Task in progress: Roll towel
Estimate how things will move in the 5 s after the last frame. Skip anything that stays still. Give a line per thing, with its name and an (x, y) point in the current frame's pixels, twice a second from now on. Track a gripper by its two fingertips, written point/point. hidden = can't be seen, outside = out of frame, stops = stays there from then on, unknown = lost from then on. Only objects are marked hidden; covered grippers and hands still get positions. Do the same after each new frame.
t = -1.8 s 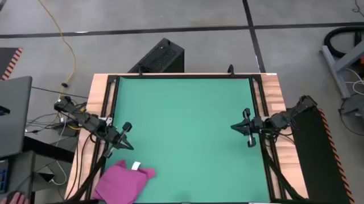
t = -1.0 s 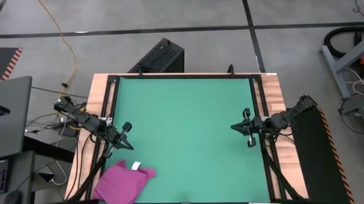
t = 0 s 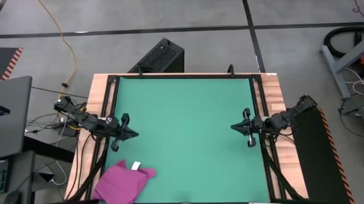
magenta towel: (122, 182) (122, 182) (122, 182) (122, 182) (122, 182) (122, 182) (122, 182) (122, 182) (122, 182) (133, 169) (177, 122)
robot's left gripper: (138, 135)/(138, 135) (137, 129)/(137, 129) (127, 117)/(124, 123) (130, 113)/(129, 120) (136, 120)/(136, 126) stops
robot's right gripper: (230, 128)/(230, 126) (234, 123)/(233, 122) (242, 117)/(242, 115) (227, 119)/(227, 117) (181, 154)/(181, 149) (158, 180)/(154, 173) (156, 177)/(151, 173) (154, 168)/(151, 165) (152, 173)/(149, 170) (148, 163)/(147, 163) (175, 96)/(175, 96)

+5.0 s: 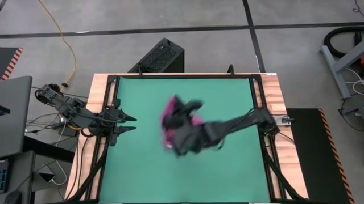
magenta towel: (177, 122) (180, 110) (185, 105) (189, 108) (188, 107) (189, 106) (190, 106) (189, 110) (176, 124) (163, 118) (175, 121)
robot's left gripper: (137, 120)/(137, 127) (146, 123)/(147, 130) (172, 134)/(173, 140) (187, 132)/(190, 137) (189, 120)/(193, 125) (190, 117)/(194, 121) (188, 110)/(190, 111) (185, 127)/(185, 127) (143, 127)/(143, 127) (119, 111)/(119, 111) (105, 80)/(105, 80)
robot's right gripper: (175, 96)/(175, 96) (189, 69)/(189, 69) (193, 69)/(193, 68) (196, 68)/(196, 68) (196, 70)/(196, 69) (195, 70)/(195, 69) (192, 72)/(193, 71) (198, 76)/(199, 76) (201, 87)/(202, 87) (204, 88)/(204, 88) (212, 98)/(212, 97)

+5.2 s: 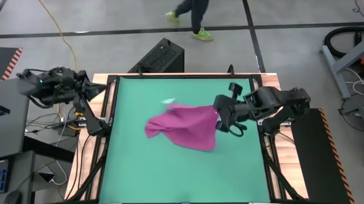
magenta towel: (186, 125) (190, 127) (194, 142) (196, 149) (197, 150) (198, 150) (199, 151) (198, 150) (197, 149) (194, 146) (189, 143)
robot's left gripper: (107, 86)/(107, 86) (132, 116)/(133, 118) (158, 128)/(158, 134) (178, 133)/(175, 137) (191, 123)/(189, 126) (193, 125)/(190, 127) (196, 125)/(194, 126) (197, 125)/(197, 126) (195, 119)/(195, 120) (170, 116)/(170, 116) (157, 125)/(157, 126)
robot's right gripper: (214, 105)/(214, 105) (208, 123)/(208, 122) (198, 188)/(197, 188) (205, 200)/(205, 199) (203, 200)/(203, 200) (202, 200)/(202, 200) (200, 201)/(201, 201) (200, 201)/(200, 200) (197, 196)/(197, 196) (195, 170)/(195, 169) (192, 162)/(192, 162)

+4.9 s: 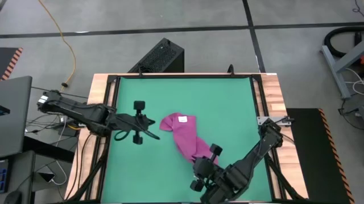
magenta towel: (189, 140) (191, 154) (192, 163) (192, 163) (192, 163) (192, 163) (192, 163) (191, 162) (190, 161) (189, 160) (181, 152)
robot's left gripper: (155, 121)/(155, 121) (167, 136)/(165, 141) (183, 140)/(179, 145) (182, 141)/(178, 145) (185, 142)/(181, 145) (187, 140)/(183, 144) (187, 142)/(183, 145) (187, 142)/(183, 145) (188, 142)/(185, 144) (186, 132)/(186, 132) (162, 122)/(162, 122)
robot's right gripper: (192, 158)/(193, 158) (197, 203)/(197, 202) outside outside outside outside outside outside outside (197, 202)/(197, 201) (195, 167)/(195, 166)

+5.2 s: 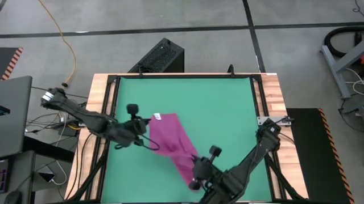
magenta towel: (175, 146) (176, 141) (176, 134) (179, 134) (179, 132) (179, 125) (179, 117) (177, 118) (179, 132) (180, 142) (177, 138)
robot's left gripper: (152, 119)/(152, 119) (143, 116)/(143, 116) (140, 115)/(140, 115) (139, 115)/(139, 115) (131, 95)/(131, 95) (136, 91)/(136, 91) (135, 84)/(135, 84) (125, 100)/(125, 100) (127, 123)/(127, 123) (130, 130)/(130, 130) (132, 97)/(132, 97)
robot's right gripper: (191, 155)/(192, 155) (198, 124)/(198, 123) (202, 109)/(202, 109) (210, 116)/(211, 116) (212, 106)/(212, 105) (204, 97)/(204, 96) (210, 85)/(211, 85) (208, 103)/(208, 103) (210, 128)/(210, 127) (218, 130)/(218, 130) (214, 101)/(214, 100)

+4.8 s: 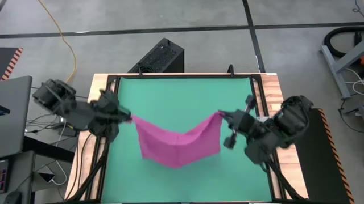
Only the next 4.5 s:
magenta towel: (179, 142) (175, 132) (174, 127) (174, 131) (174, 134) stops
robot's left gripper: (132, 116)/(132, 116) (133, 95)/(133, 95) (142, 95)/(142, 95) (140, 103)/(140, 103) (139, 115)/(139, 115) (134, 126)/(134, 126) (136, 128)/(136, 128) (135, 132)/(135, 132) (138, 137)/(138, 137) (139, 136)/(140, 136)
robot's right gripper: (218, 112)/(218, 112) (211, 99)/(211, 99) (215, 98)/(215, 98) (210, 112)/(210, 112) (208, 131)/(208, 131) (208, 138)/(208, 138) (210, 137)/(211, 137) (209, 144)/(209, 144) (210, 149)/(210, 149) (210, 150)/(210, 149)

